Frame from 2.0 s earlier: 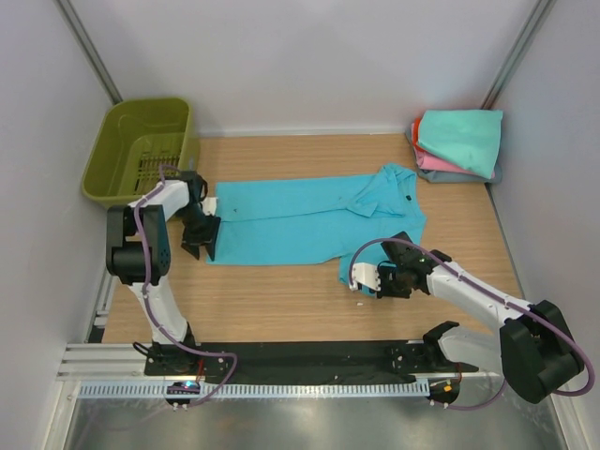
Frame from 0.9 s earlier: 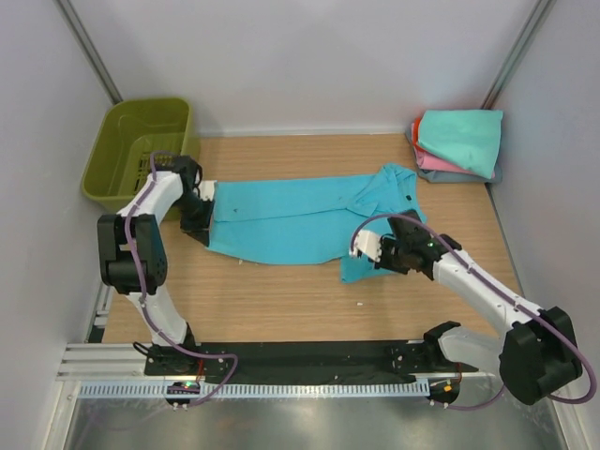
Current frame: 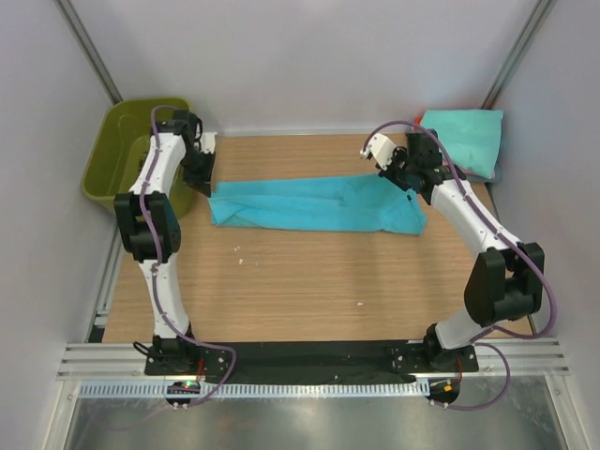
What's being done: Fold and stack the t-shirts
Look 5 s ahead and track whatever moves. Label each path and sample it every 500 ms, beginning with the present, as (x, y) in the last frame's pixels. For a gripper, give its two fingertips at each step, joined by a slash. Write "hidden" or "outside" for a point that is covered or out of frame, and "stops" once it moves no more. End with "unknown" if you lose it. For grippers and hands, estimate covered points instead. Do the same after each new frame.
turquoise t-shirt: (321, 203) (321, 201) (321, 201) (321, 201) (317, 199) (313, 190) (313, 189) (313, 189) (312, 190) (312, 191) (308, 199)
robot's left gripper: (210, 196)/(210, 196) (200, 183)/(222, 186) (227, 191)/(247, 197) (232, 206)/(252, 212) (226, 222)/(251, 233) (224, 235)/(247, 253) (223, 226)/(243, 244) (226, 241)/(236, 249) (229, 246)/(232, 248) (232, 248)/(232, 248) (255, 269)/(255, 269)
robot's right gripper: (393, 173)/(394, 172) (389, 167)/(397, 155) (385, 170)/(405, 158) (379, 191)/(399, 184) (367, 183)/(385, 177) (351, 165)/(370, 159) (352, 167)/(372, 160) (357, 166)/(378, 160) (359, 180)/(378, 175) (359, 180)/(378, 174) (355, 169)/(375, 163)

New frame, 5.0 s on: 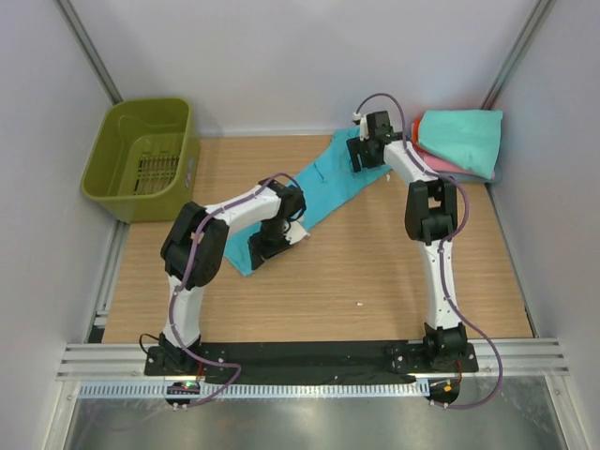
turquoise t-shirt: (307, 199) (301, 206) (297, 209) (295, 210) (294, 211) (292, 221) (299, 223) (307, 224) stops
robot's left gripper: (255, 269)/(255, 269) (275, 297)/(275, 297) (262, 267)/(270, 297) (241, 254)/(254, 281) (241, 258)/(253, 285) (274, 272)/(282, 301) (300, 277)/(307, 307) (318, 273)/(323, 304) (288, 191)/(313, 219) (246, 290)/(274, 285) (261, 299)/(280, 289)
robot's right gripper: (355, 169)/(375, 163) (336, 165)/(355, 157) (339, 167)/(359, 159) (346, 170)/(367, 161) (343, 168)/(364, 159) (326, 167)/(346, 156) (321, 166)/(341, 155) (330, 159)/(352, 148) (366, 123)/(395, 123) (335, 281)/(356, 294) (316, 297)/(335, 309)

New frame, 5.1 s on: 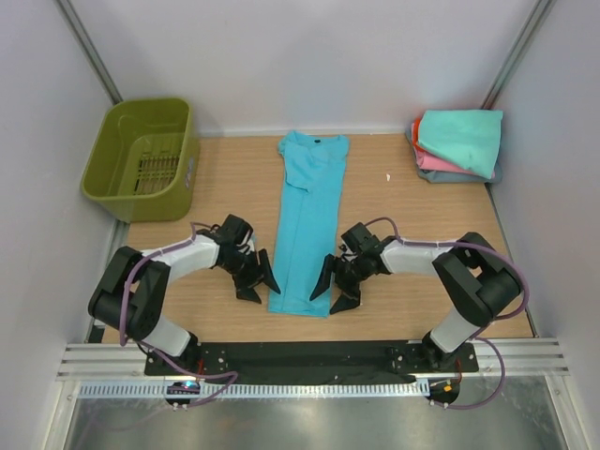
turquoise t-shirt: (307, 224) (307, 224) (308, 222) (311, 205) (313, 193) (313, 188) stops
robot's left gripper: (263, 301)/(279, 292) (266, 306)/(277, 299) (274, 303)/(274, 303) (281, 247)/(281, 247) (283, 209)/(283, 209) (272, 195)/(290, 185) (275, 240)/(291, 228) (283, 240)/(295, 231) (290, 240)/(292, 238) (300, 235)/(300, 235) (298, 226)/(298, 226)
robot's right gripper: (312, 300)/(331, 312) (316, 304)/(331, 313) (326, 308)/(326, 308) (340, 247)/(340, 247) (339, 210)/(339, 210) (338, 189)/(350, 196) (340, 243)/(350, 251) (337, 237)/(345, 244) (339, 243)/(339, 244) (348, 227)/(348, 227) (351, 215)/(351, 215)

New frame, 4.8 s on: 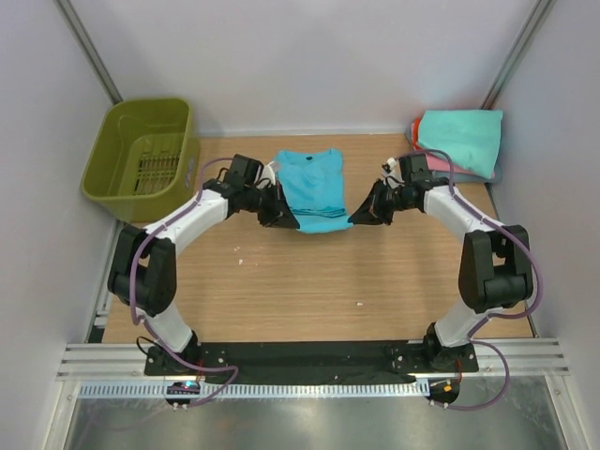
turquoise t-shirt: (312, 189) (312, 185) (311, 190) (309, 177) (309, 177) (309, 177) (309, 177) (304, 179) (303, 182) (351, 177) (384, 164)
robot's left gripper: (298, 226)/(299, 226) (298, 219)/(298, 219) (292, 200)/(292, 200) (271, 157)/(291, 152) (271, 183)/(290, 178) (273, 188)/(291, 185) (277, 189)/(295, 185) (282, 188)/(298, 183) (284, 188)/(300, 184) (261, 192)/(281, 191) (260, 200)/(278, 200)
robot's right gripper: (351, 221)/(351, 221) (351, 201)/(351, 201) (342, 190)/(342, 190) (332, 145)/(342, 153) (345, 160)/(355, 168) (333, 160)/(341, 168) (328, 163)/(336, 169) (318, 169)/(324, 173) (321, 177)/(321, 177) (369, 165)/(369, 165) (403, 147)/(403, 147)

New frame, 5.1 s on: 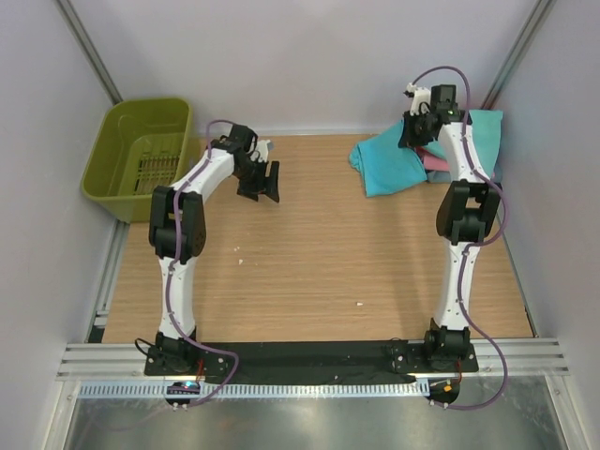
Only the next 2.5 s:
turquoise t-shirt: (389, 162) (408, 147) (438, 133) (447, 137) stops
robot's left gripper: (260, 200)/(278, 200) (261, 200)/(280, 201) (268, 202)/(286, 204) (265, 210)/(287, 215) (256, 163)/(285, 177) (235, 139)/(269, 150)
robot's right gripper: (401, 143)/(401, 143) (412, 114)/(412, 114) (450, 94)/(451, 94) (448, 129)/(479, 124) (457, 68)/(499, 63) (375, 143)/(408, 141)

